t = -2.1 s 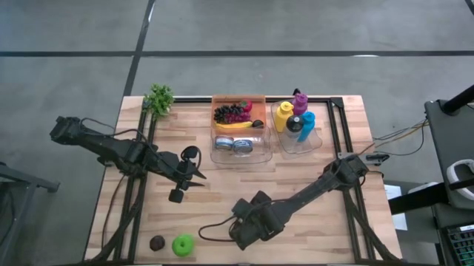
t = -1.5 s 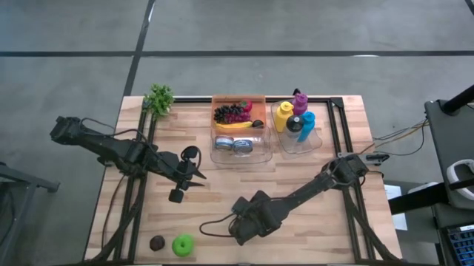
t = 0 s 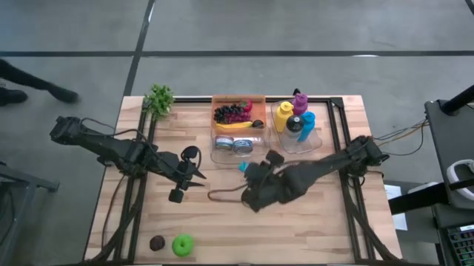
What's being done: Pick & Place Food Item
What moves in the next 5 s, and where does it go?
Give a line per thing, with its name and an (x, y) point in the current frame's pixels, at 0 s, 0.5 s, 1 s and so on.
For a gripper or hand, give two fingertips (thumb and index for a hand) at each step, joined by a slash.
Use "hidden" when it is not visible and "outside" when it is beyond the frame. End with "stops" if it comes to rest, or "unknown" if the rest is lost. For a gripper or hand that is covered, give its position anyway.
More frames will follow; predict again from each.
teal-labelled tin can: (247, 168) (242, 151) (242, 141) (248, 142) (254, 142) stops
hand on the left: outside outside (75, 1)/(78, 5) (102, 9)/(105, 15) (65, 40)/(68, 50) (16, 84)/(16, 94) outside outside outside outside outside
hand on the right: outside outside (106, 9)/(112, 13) (141, 19)/(147, 23) (132, 58)/(139, 62) (36, 122)/(40, 130) outside outside outside outside outside
robot's right gripper: (249, 176)/(252, 170) (250, 148)/(254, 141) (242, 148)/(243, 142) (253, 150)/(254, 144) (258, 145)/(258, 140) stops

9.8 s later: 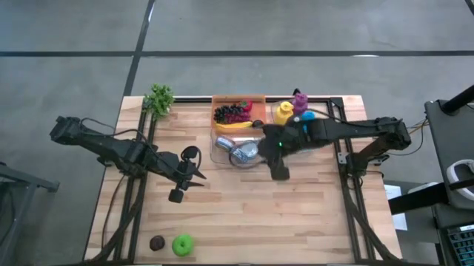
green apple: (183, 245) (183, 245) (183, 245) (183, 245) (183, 245) (183, 245) (182, 245) (181, 245) (186, 231) (194, 208) (201, 160)
robot's left gripper: (206, 179)/(204, 185) (206, 182)/(204, 188) (193, 222)/(189, 228) (184, 243)/(180, 249) (184, 244)/(180, 250) (186, 245)/(181, 251) (183, 248)/(183, 249) (182, 249)/(182, 249) (185, 243)/(185, 243) (196, 209)/(196, 209) (203, 157)/(203, 157)
robot's right gripper: (260, 162)/(258, 153) (265, 191)/(262, 183) (264, 191)/(262, 183) (263, 190)/(261, 183) (263, 190)/(261, 183) (263, 190)/(261, 184) (263, 190)/(261, 184) (263, 190)/(262, 184) (262, 189)/(262, 185) (263, 190)/(262, 184) (261, 181)/(260, 177)

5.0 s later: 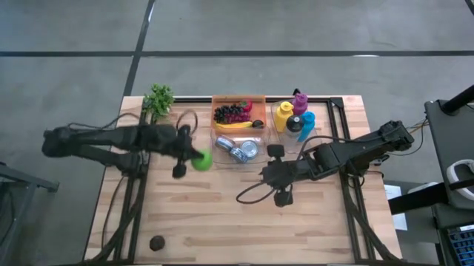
green apple: (201, 160) (204, 125) (231, 113) (246, 108) (252, 106) (255, 108) stops
robot's left gripper: (203, 157)/(203, 157) (206, 122)/(206, 122) (236, 109)/(236, 109) (249, 100)/(249, 100) (255, 102)/(255, 102) (258, 104)/(258, 104) (259, 105)/(259, 106) (260, 104)/(260, 109) (243, 100)/(243, 103) (208, 134)/(208, 134) (183, 183)/(183, 184)
robot's right gripper: (261, 181)/(260, 177) (258, 175)/(258, 171) (257, 169)/(258, 164) (258, 169)/(258, 165) (258, 169)/(258, 164) (258, 169)/(258, 165) (258, 169)/(258, 165) (258, 169)/(258, 165) (258, 169)/(258, 164) (258, 169)/(259, 165) (259, 174)/(259, 170)

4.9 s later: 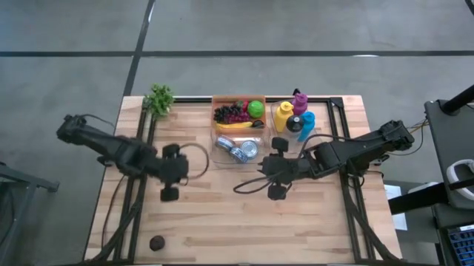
dark brown round fruit: (157, 243) (157, 243) hidden hidden hidden hidden hidden (188, 196) (193, 192) (199, 190) (198, 190)
robot's left gripper: (187, 175)/(187, 176) (173, 202)/(173, 202) (160, 229)/(160, 229) (149, 256)/(149, 256) (148, 262)/(148, 262) (153, 252)/(153, 252) (160, 232)/(160, 232) (175, 208)/(175, 208) (185, 195)/(185, 195) (182, 192)/(182, 192) (188, 194)/(188, 194)
robot's right gripper: (258, 170)/(259, 165) (260, 179)/(259, 176) (259, 180)/(259, 176) (259, 180)/(259, 175) (259, 178)/(259, 174) stops

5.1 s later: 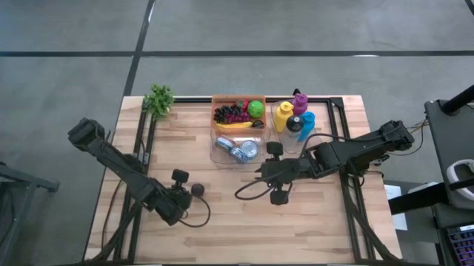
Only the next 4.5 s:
dark brown round fruit: (198, 190) (198, 190) (198, 191) (198, 191) (199, 190) (199, 188) (200, 185) (201, 182) (206, 149) (212, 117)
robot's left gripper: (188, 194)/(188, 194) (199, 197)/(199, 197) (199, 190)/(198, 193) (200, 181)/(199, 196) (199, 180)/(198, 199) (199, 182)/(199, 198) (200, 184)/(200, 194) (202, 176)/(202, 186) (203, 139)/(205, 150) (210, 104)/(214, 112)

